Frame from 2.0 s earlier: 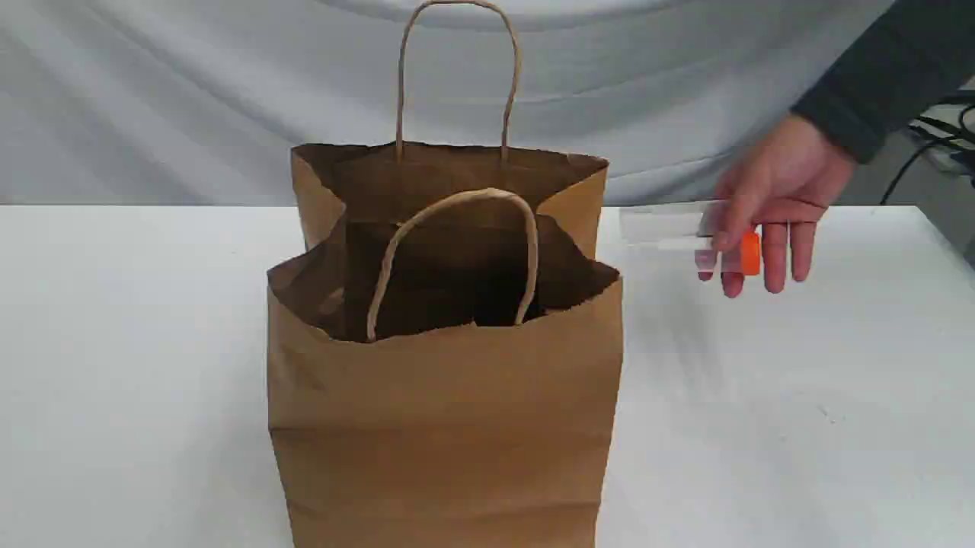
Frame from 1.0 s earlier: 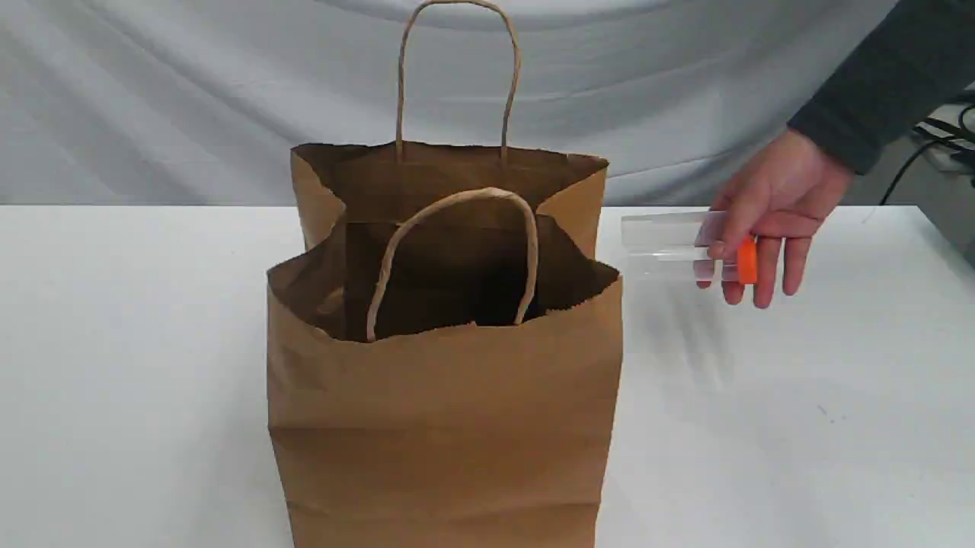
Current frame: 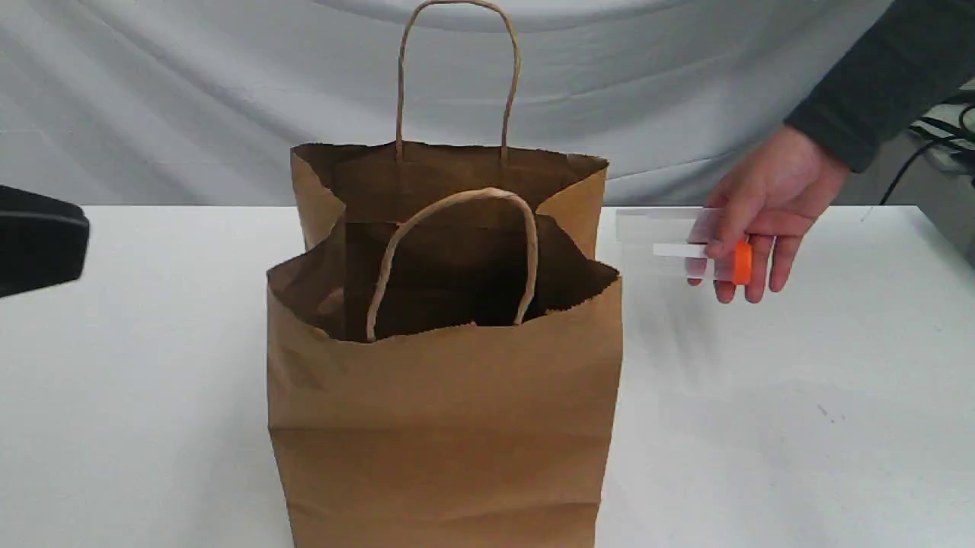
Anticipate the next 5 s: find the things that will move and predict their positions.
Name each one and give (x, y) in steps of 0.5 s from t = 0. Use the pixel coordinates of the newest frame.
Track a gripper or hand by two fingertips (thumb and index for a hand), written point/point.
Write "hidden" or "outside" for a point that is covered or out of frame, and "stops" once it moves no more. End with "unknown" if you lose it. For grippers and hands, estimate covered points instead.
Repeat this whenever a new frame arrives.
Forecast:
clear tube with orange cap: (684, 251) (667, 260) (655, 264) (657, 248) (643, 229) (639, 234) (640, 243) (633, 232) (631, 221) (626, 207) (615, 197)
left gripper: (79, 222)/(85, 250) (230, 205)/(253, 267) (363, 197)/(399, 281) (416, 219)/(445, 275) (424, 215)/(434, 228) stops
right gripper: outside outside outside outside outside outside outside (695, 53)/(685, 38) (600, 138)/(587, 122) (546, 177)/(532, 162) (536, 185)/(524, 171)
human hand: (714, 253)/(693, 282) (696, 262)/(677, 291) (682, 266)/(666, 295) (685, 250)/(669, 278) (672, 232)/(651, 258) (667, 237)/(648, 262) (667, 247)/(648, 270) (658, 235)/(640, 259) (658, 223)/(639, 247) (654, 207)/(635, 233) (642, 197)/(622, 224)

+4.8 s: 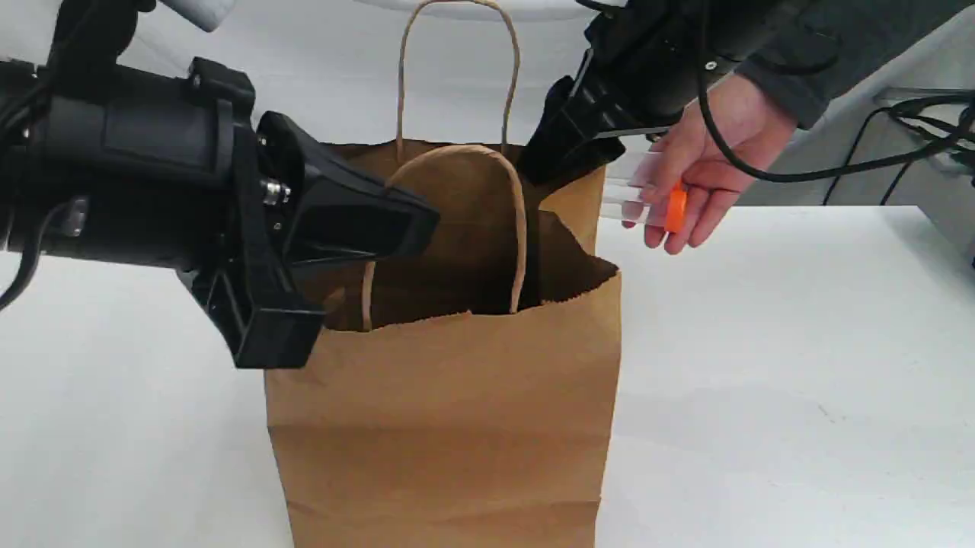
brown paper bag: (446, 355) (448, 335) (385, 320) (333, 307) (325, 308) (333, 313) (379, 299) (434, 281) (465, 283) (474, 297) (473, 308)
clear tube with orange cap: (620, 198) (608, 195) (559, 128) (511, 65) (475, 24) hidden hidden hidden hidden hidden hidden
left gripper: (424, 215)/(434, 228) (422, 215)/(433, 228) (443, 100)/(450, 117) (459, 9)/(464, 26) (456, 7)/(461, 24) (453, 13)/(458, 31) (452, 50)/(457, 67) (451, 95)/(457, 110) (436, 168)/(442, 183) (427, 206)/(433, 220) (437, 211)/(443, 225)
right gripper: (532, 183)/(519, 169) (542, 189)/(532, 174) (535, 188)/(525, 174) (528, 189)/(519, 176) (524, 197)/(515, 186) (525, 200)/(516, 188) (536, 173)/(527, 160) (549, 139)/(540, 124) (560, 139)/(550, 123) (569, 154)/(559, 139) (570, 165)/(559, 151)
human hand: (647, 198)/(628, 224) (634, 196)/(614, 224) (590, 131)/(578, 160) (552, 64)/(541, 94) (544, 6)/(519, 33) (558, 11)/(569, 38) outside outside outside outside outside

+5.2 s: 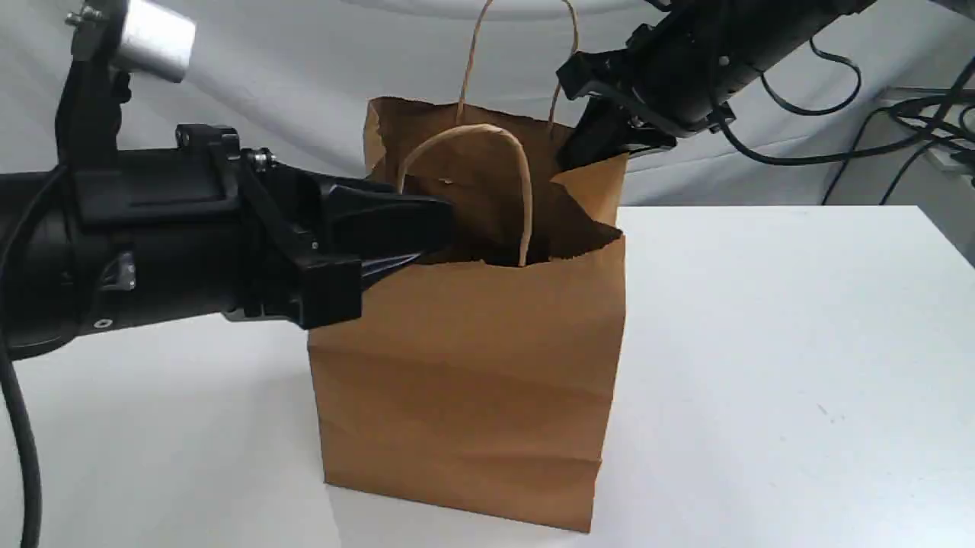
left gripper: (443, 213)/(449, 228) (399, 166)/(433, 189) (325, 156)/(373, 188) (232, 169)/(283, 213) (177, 177)/(229, 228) outside outside outside outside outside outside
right gripper: (568, 169)/(558, 157) (568, 169)/(558, 157) (566, 167)/(555, 153) (563, 165)/(551, 147) (592, 126)/(581, 109) (671, 34)/(662, 23) outside outside outside outside outside

